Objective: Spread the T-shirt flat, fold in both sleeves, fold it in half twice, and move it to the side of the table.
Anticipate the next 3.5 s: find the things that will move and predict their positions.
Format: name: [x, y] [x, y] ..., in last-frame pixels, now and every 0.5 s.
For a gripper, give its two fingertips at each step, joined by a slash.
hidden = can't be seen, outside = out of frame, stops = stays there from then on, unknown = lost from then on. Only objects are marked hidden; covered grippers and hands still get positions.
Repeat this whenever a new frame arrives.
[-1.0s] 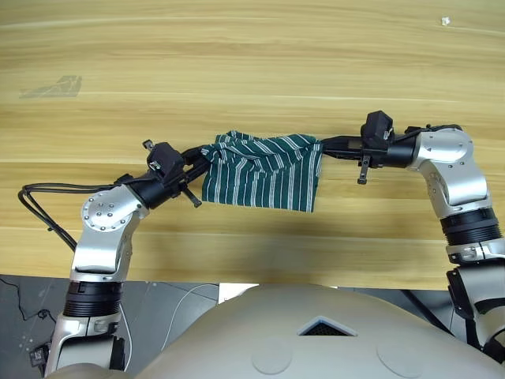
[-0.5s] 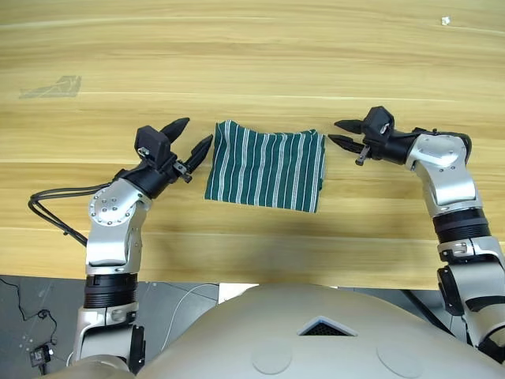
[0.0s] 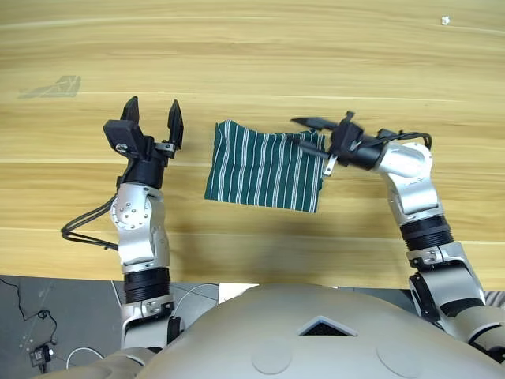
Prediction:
green striped T-shirt: [266, 168] [266, 168] [276, 151] [337, 150] [401, 180] [404, 181] stops
left gripper: [136, 96]/[176, 99] [143, 98]/[180, 96] [148, 99]/[185, 98] [147, 103]/[186, 102] [148, 106]/[188, 106] [115, 79]/[164, 82] [95, 50]/[152, 56] [174, 70]/[222, 76]
right gripper: [290, 119]/[287, 138] [234, 135]/[234, 152] [264, 123]/[261, 135] [347, 120]/[336, 128] [425, 103]/[408, 105] [421, 39]/[402, 41] [402, 56]/[384, 58] [402, 63]/[384, 66]

